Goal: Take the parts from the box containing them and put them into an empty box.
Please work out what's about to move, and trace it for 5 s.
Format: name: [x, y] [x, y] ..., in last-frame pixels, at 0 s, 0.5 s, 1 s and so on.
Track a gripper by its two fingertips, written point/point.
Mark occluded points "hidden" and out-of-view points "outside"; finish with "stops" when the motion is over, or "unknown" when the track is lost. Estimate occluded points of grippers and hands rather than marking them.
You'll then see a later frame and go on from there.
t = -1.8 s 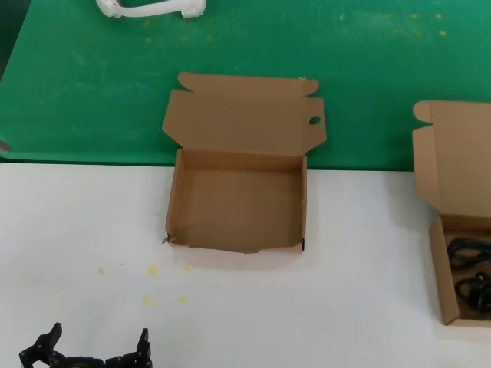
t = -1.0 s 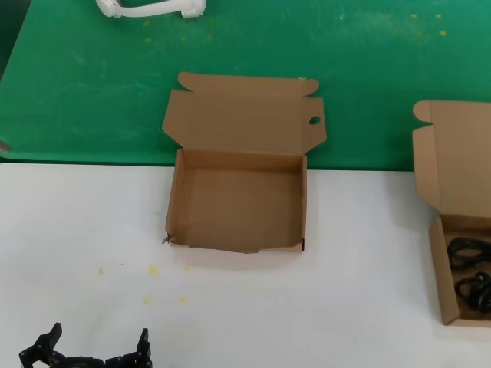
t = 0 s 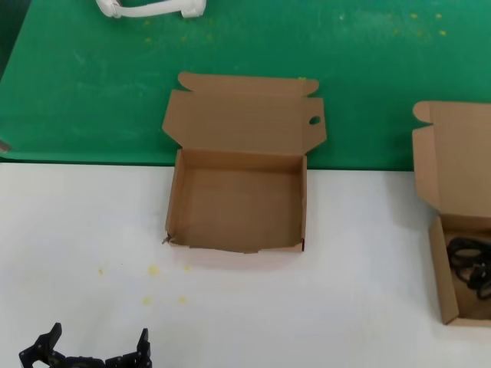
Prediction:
coiled black power cord: [477, 277] [437, 216] [292, 203] [231, 210] [236, 201] [244, 203] [247, 210] stops
robot's right gripper: outside [466, 218]/[465, 205] [305, 203]/[303, 190] [247, 217]/[244, 205] [248, 204]/[246, 193] [255, 198]/[252, 185] [270, 187]/[268, 156] [346, 143]/[369, 86] [370, 159]/[420, 91] [362, 187]/[422, 125] [365, 213]/[433, 165]

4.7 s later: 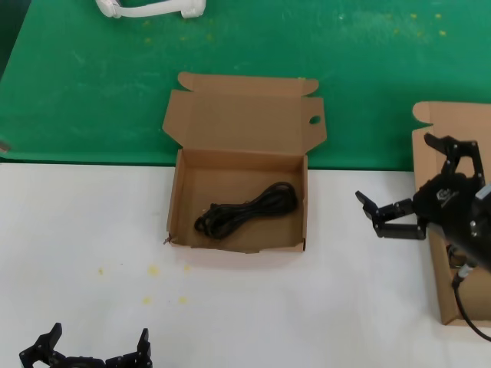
large open cardboard box: [465, 213] [463, 219] [457, 228] [451, 238] [450, 244] [448, 250] [449, 252] [449, 255] stops
robot's right gripper: [362, 197]/[425, 141] [370, 224]/[440, 181] [389, 255]/[467, 226] [420, 292]/outside [426, 299]/outside [428, 301]/outside [430, 304]/outside [433, 306]/outside [435, 309]/outside stops

